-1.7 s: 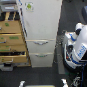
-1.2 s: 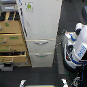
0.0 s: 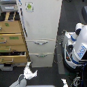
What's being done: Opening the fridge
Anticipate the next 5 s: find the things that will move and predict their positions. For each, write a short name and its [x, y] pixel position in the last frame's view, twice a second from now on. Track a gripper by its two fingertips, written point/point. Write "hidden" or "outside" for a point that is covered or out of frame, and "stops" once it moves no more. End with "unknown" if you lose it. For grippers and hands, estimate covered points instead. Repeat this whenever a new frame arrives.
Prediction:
robot's right gripper: [32, 63]/[36, 69] [33, 58]/[37, 64] [35, 50]/[41, 55] [36, 40]/[42, 43] [32, 34]/[38, 35] [26, 28]/[33, 30] [22, 26]/[29, 27] [21, 24]/[28, 26] [19, 23]/[26, 24] [21, 25]/[25, 25] [22, 27]/[24, 28]

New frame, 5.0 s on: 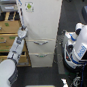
white fridge door: [40, 18] [40, 18] [39, 20] [39, 24] [43, 28] [49, 32] [58, 34] [66, 34] [72, 33] [74, 32] [76, 31]
robot's right gripper: [22, 27]/[24, 28] [22, 28]/[24, 28] [23, 31]/[24, 32] [20, 38]/[21, 39] [16, 38]/[17, 39] [18, 44]/[20, 47] [39, 42]/[42, 49] [56, 43]/[60, 52] [53, 34]/[58, 41] [66, 41]/[70, 50] [82, 56]/[85, 66]

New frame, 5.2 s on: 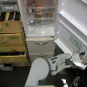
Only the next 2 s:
robot's right gripper: [83, 55]/[86, 65] [85, 53]/outside [85, 52]/outside [70, 53]/[70, 62] [46, 50]/[48, 56]

